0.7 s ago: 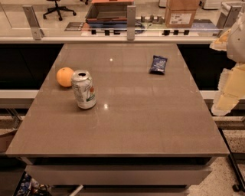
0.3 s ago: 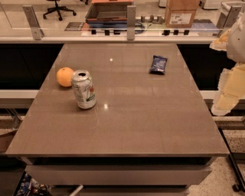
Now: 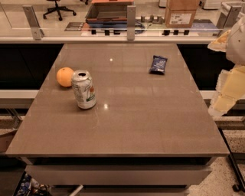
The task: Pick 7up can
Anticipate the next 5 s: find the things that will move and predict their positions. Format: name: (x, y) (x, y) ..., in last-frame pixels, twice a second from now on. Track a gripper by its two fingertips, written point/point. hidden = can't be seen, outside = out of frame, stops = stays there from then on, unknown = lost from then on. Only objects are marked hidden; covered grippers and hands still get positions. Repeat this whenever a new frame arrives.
robot gripper: (209, 46)/(211, 113) (196, 49)/(193, 117) (176, 53)/(169, 118) (155, 58)/(145, 116) (143, 63)/(133, 117) (138, 64)/(128, 117) (133, 60)/(122, 110) (123, 58)/(112, 106) (114, 60)/(102, 108) (106, 61)/(94, 110) (96, 62)/(85, 108)

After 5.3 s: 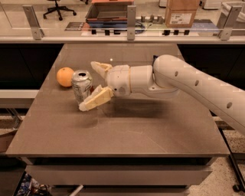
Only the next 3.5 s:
silver 7up can: (84, 90) (84, 89) (83, 88) (83, 88) (82, 87) (81, 82) (78, 69) (77, 60)
robot gripper: (92, 63)/(81, 108) (86, 70)/(77, 99) (83, 73)/(75, 94) (82, 72)/(74, 93) (82, 71)/(73, 93) (80, 66)/(72, 88) (77, 50)/(69, 75) (75, 40)/(67, 66)

